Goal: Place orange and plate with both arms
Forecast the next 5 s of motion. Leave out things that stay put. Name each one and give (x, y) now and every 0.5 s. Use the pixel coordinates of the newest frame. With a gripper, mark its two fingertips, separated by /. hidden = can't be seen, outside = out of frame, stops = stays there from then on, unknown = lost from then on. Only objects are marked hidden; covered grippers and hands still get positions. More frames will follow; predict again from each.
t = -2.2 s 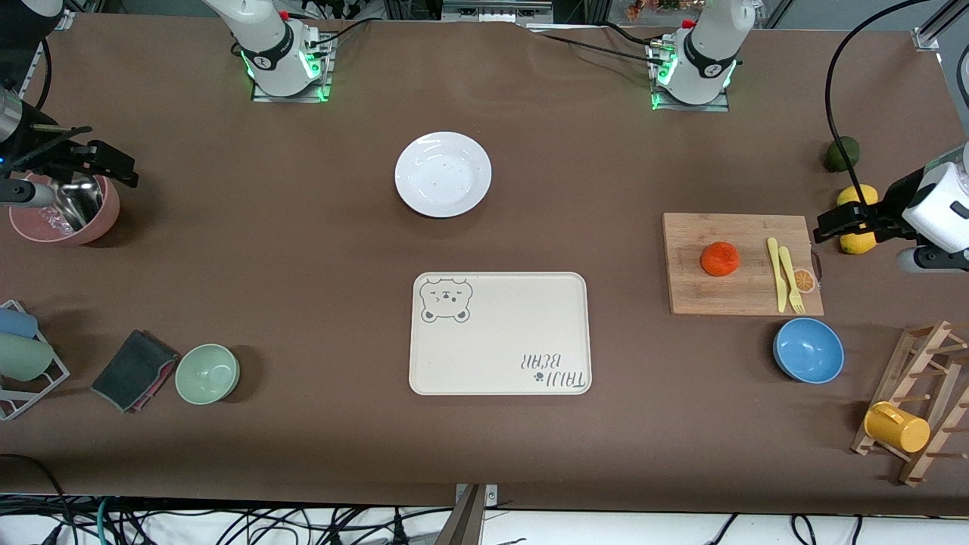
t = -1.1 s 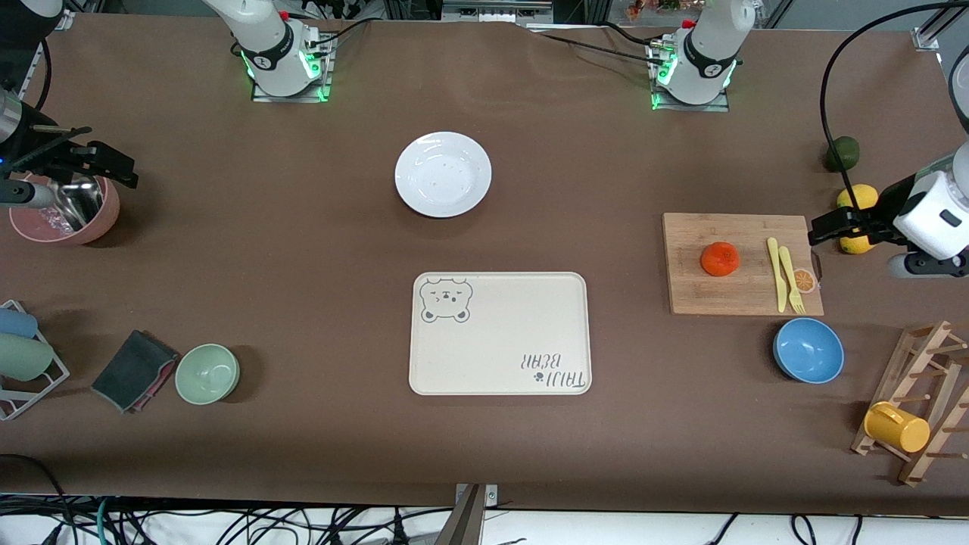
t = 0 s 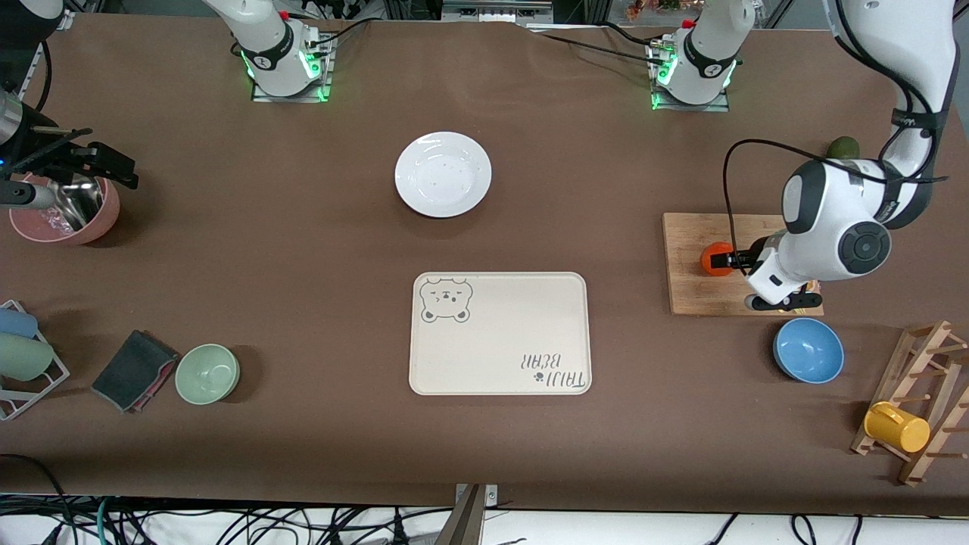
orange fruit: (719, 259) (719, 259) (718, 259) (709, 261) hidden hidden (470, 187) (456, 183) stops
robot's left gripper: (716, 261)/(757, 258) (701, 262)/(739, 259) (697, 258)/(733, 255) (699, 259)/(728, 257) (620, 255)/(651, 247) (511, 211)/(541, 204) (438, 189)/(467, 183) (427, 178)/(455, 174) (434, 177)/(468, 170) (464, 188)/(502, 171) (600, 238)/(643, 214)
robot's right gripper: (74, 180)/(133, 184) (74, 180)/(133, 184) (74, 180)/(133, 183) (74, 180)/(133, 183) (75, 180)/(133, 183) (75, 180)/(134, 183) (75, 180)/(133, 183) (75, 180)/(134, 183) (75, 180)/(134, 183) (75, 180)/(134, 183) (131, 187)/(185, 185)

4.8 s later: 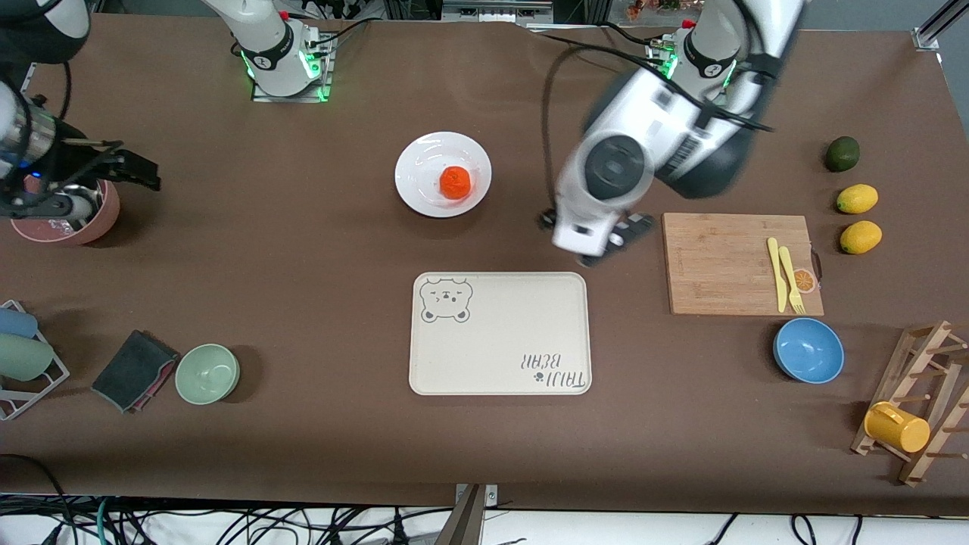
orange fruit: (456, 183) (456, 183) (456, 183) (456, 183) (456, 183) (456, 183) (456, 182) (458, 182) (458, 191) (469, 237) (493, 313)
white plate: (444, 174) (444, 174) (444, 174) (444, 174) (444, 174) (444, 174) (444, 173) (445, 173) (445, 182) (458, 226) (485, 297)
robot's left gripper: (550, 216)/(591, 191) (702, 266)/(747, 249) (771, 275)/(818, 269) (799, 234)/(853, 237) (794, 216)/(850, 222) (792, 220)/(847, 226) stops
robot's right gripper: (98, 184)/(155, 185) (206, 188)/(253, 180) (302, 193)/(334, 183) (335, 184)/(355, 167) (366, 184)/(380, 165) (384, 191)/(397, 173) (403, 187)/(414, 172) (410, 179)/(411, 178) (410, 181)/(411, 180) (411, 222)/(411, 221) (442, 289)/(443, 288)

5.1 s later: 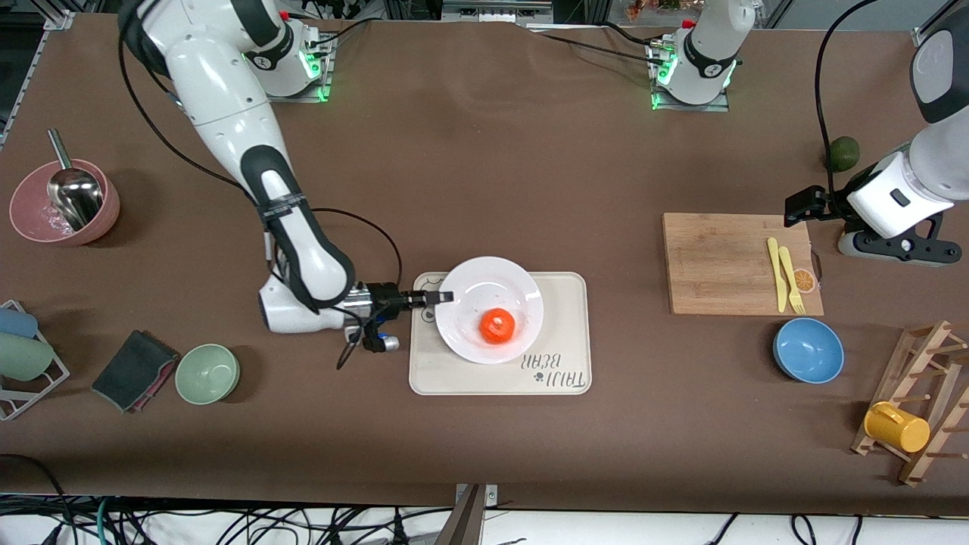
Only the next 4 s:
orange fruit: (497, 325) (521, 339) stops
white plate: (489, 309) (513, 322) stops
robot's right gripper: (450, 295)/(451, 295) (476, 305)/(478, 305) (433, 316)/(455, 307) (363, 319)/(399, 298) (237, 340)/(286, 320) (147, 308)/(205, 294) (122, 203)/(177, 205) (96, 201)/(152, 196) (91, 199)/(148, 194)

